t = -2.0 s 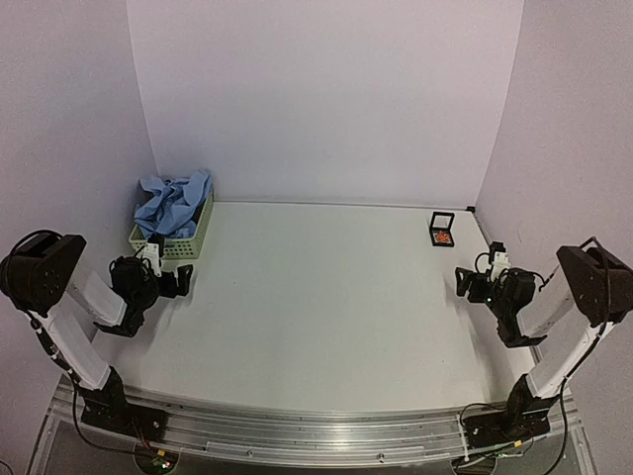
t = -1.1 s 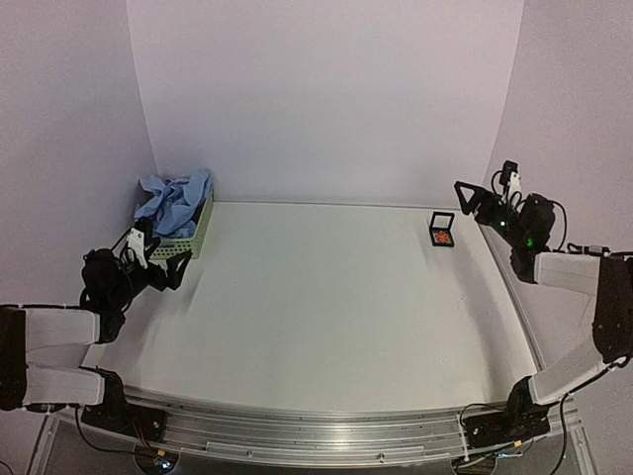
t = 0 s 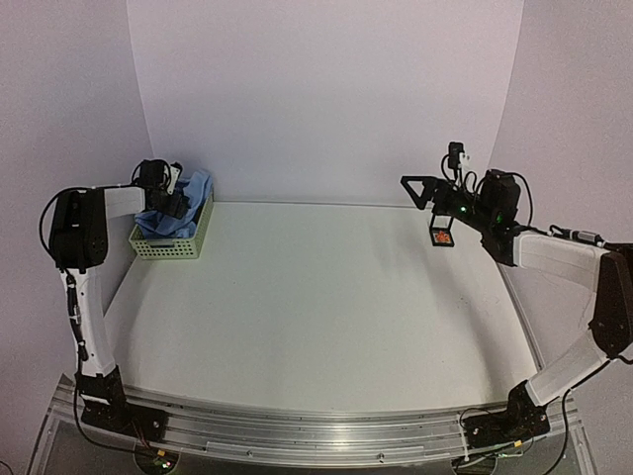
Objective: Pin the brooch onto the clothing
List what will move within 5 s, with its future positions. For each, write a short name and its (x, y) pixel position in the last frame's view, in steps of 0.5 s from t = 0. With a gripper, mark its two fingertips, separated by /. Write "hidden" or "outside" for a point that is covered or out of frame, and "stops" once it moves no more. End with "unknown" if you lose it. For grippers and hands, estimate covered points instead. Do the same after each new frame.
blue button-up shirt: (174, 206) (175, 207) (170, 194) (184, 167) (219, 155) (282, 225) (297, 275) (299, 303) stops
left gripper: (189, 205)/(174, 203) (181, 209)/(177, 208) (170, 178)/(168, 177) (174, 141)/(172, 139) (206, 129)/(204, 127) (274, 185)/(273, 183) (284, 242)/(282, 238) (295, 220)/(291, 213) (300, 248)/(298, 241) (295, 258)/(297, 255) (295, 256)/(297, 254)
right gripper: (401, 179)/(404, 176) (394, 181)/(397, 178) (388, 154)/(390, 151) (353, 144)/(355, 141) (343, 158)/(340, 150) (384, 211)/(363, 190) (389, 254)/(363, 233) (390, 297)/(369, 285) (380, 315)/(361, 306) (359, 315)/(354, 311) (365, 298)/(361, 295)

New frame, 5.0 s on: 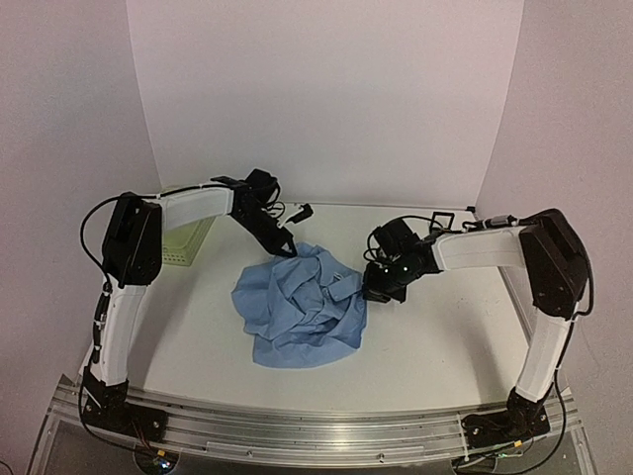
blue button-up shirt: (301, 307) (317, 249) (332, 181) (326, 229) (317, 309) (316, 313) (317, 313) (318, 312) (319, 303) (333, 210) (344, 127)
left gripper: (295, 256)/(297, 254) (273, 188)/(274, 185) (243, 105)/(244, 102) (238, 148)/(238, 145) (269, 228)/(270, 222) (326, 323)/(327, 294) (339, 367)/(342, 341) (351, 349)/(351, 338) (341, 320)/(341, 317) (286, 170)/(286, 167) (233, 31)/(233, 28)
right gripper: (365, 297)/(362, 294) (383, 185)/(381, 181) (400, 61)/(398, 56) (371, 89)/(369, 84) (368, 226)/(366, 222) (380, 238)/(378, 234) (386, 244)/(383, 240) (390, 241)/(388, 237) (396, 230)/(394, 226) (447, 111)/(446, 109) (495, 1)/(493, 1)

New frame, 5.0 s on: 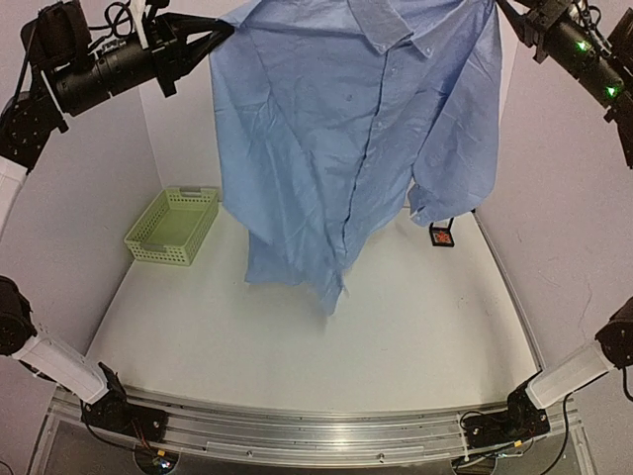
blue button-up shirt: (345, 124) (333, 178) (329, 243) (325, 260) (321, 274) (318, 284) stops
left gripper: (234, 31)/(233, 28) (220, 38)/(220, 35) (237, 105)/(237, 102) (245, 138)/(245, 135) (251, 169)/(251, 164) (256, 196)/(254, 190) (242, 248)/(245, 234) (225, 310)/(235, 286) (226, 326)/(236, 299) (231, 339)/(245, 305) (237, 333)/(248, 302)
right gripper: (496, 0)/(494, 0) (490, 12)/(490, 8) (393, 102)/(392, 98) (380, 135)/(378, 129) (372, 163)/(370, 156) (369, 190)/(366, 182) (343, 268)/(335, 258) (309, 361)/(293, 349) (303, 364)/(293, 356) (293, 335)/(289, 332) (293, 314)/(290, 311)

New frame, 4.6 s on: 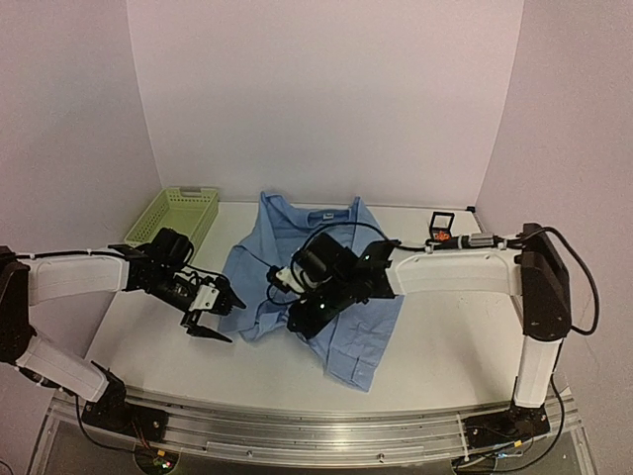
blue button-up shirt: (318, 283) (320, 283) (321, 283) (322, 283) (324, 280) (315, 295) (308, 307) stops
left gripper: (232, 341)/(246, 307) (238, 330)/(248, 300) (244, 319)/(251, 293) (254, 319)/(259, 295) (240, 274)/(241, 270) (226, 279)/(228, 274) (233, 296)/(241, 291) (227, 307)/(237, 294) (200, 328)/(210, 303) (212, 325)/(220, 306) (227, 321)/(232, 308)
right gripper: (291, 330)/(288, 327) (293, 309)/(291, 306) (296, 288)/(294, 285) (299, 281)/(297, 278) (309, 284)/(306, 281) (317, 301)/(314, 298) (297, 334)/(294, 331) (282, 353)/(275, 349) (283, 360)/(270, 353) (282, 365)/(271, 359) (282, 371)/(272, 364)

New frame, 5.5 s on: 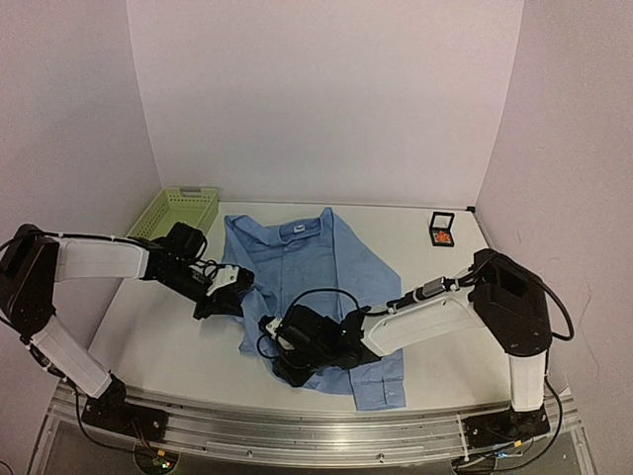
left gripper: (243, 316)/(244, 311) (248, 292)/(248, 289) (252, 289)/(254, 285) (244, 298)/(248, 286) (233, 310)/(239, 286) (224, 321)/(231, 288) (228, 331)/(230, 296) (232, 342)/(235, 310) (236, 331)/(237, 300) (230, 300)/(230, 290) (224, 299)/(224, 296)
right gripper: (281, 377)/(273, 370) (286, 355)/(283, 351) (279, 331)/(264, 320) (271, 320)/(258, 309) (264, 312)/(257, 305) (258, 305)/(256, 301) (257, 299)/(255, 296) (256, 297)/(254, 294) (256, 294)/(254, 291) (259, 295)/(257, 292) (270, 307)/(268, 304)

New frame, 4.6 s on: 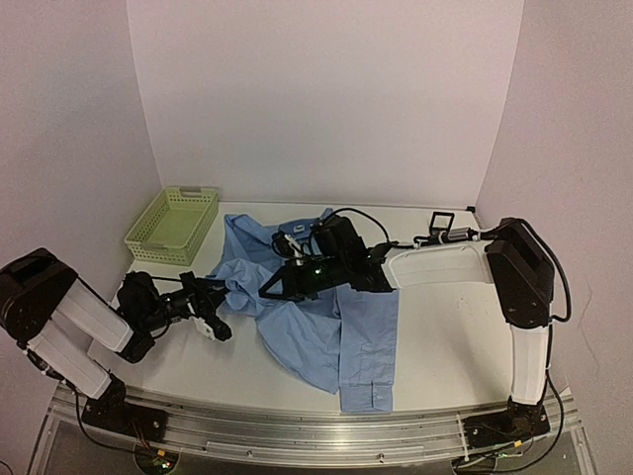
blue button-up shirt: (309, 301) (307, 303) (301, 310) (297, 315) (294, 322) (292, 326) (292, 327) (296, 326) (301, 326) stops
left gripper: (228, 292)/(228, 289) (223, 302)/(223, 299) (213, 338)/(214, 335) (199, 351)/(201, 347) (186, 369)/(196, 355) (201, 328)/(210, 308) (251, 276)/(251, 259) (275, 254)/(273, 246) (280, 238)/(279, 234) (257, 236)/(256, 232) (231, 237)/(229, 232)
right gripper: (260, 296)/(258, 293) (273, 312)/(271, 308) (307, 358)/(304, 355) (340, 372)/(337, 369) (359, 374)/(354, 371) (335, 354)/(322, 348) (318, 384)/(299, 368) (332, 403)/(315, 389) (337, 404)/(322, 393) (341, 336)/(328, 330) (345, 263)/(333, 262)

